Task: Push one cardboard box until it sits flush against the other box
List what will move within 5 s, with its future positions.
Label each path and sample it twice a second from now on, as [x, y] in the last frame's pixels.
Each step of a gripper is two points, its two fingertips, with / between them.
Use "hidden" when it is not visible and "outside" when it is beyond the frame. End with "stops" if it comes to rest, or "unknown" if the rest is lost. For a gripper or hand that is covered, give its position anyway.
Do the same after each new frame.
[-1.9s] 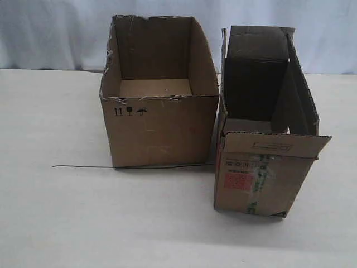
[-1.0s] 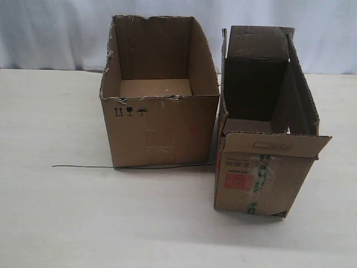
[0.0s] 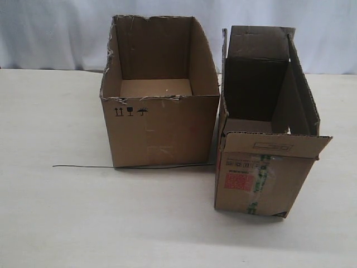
narrow cardboard box with green tape: [264, 123] [264, 123] [264, 123] [264, 123] [264, 123] [263, 116] [261, 106] [259, 96] [255, 89] [253, 87] [253, 87]
black robot gripper: outside outside [294, 215]/[296, 209] [287, 213]/[289, 208] [278, 207]/[281, 203] [271, 186]/[275, 181] [268, 162]/[272, 158] [267, 144]/[271, 141] [257, 129]/[261, 126] [245, 113]/[249, 109] outside

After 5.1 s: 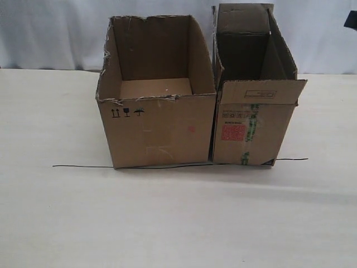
black robot gripper: outside [318, 47]/[320, 43] [293, 74]/[295, 70] [286, 84]/[287, 80] [281, 87]/[282, 83] [288, 94]/[289, 90] [296, 101]/[297, 96] [297, 113]/[299, 108] [290, 114]/[291, 110] [299, 106]/[300, 101] [349, 76]/[350, 72]

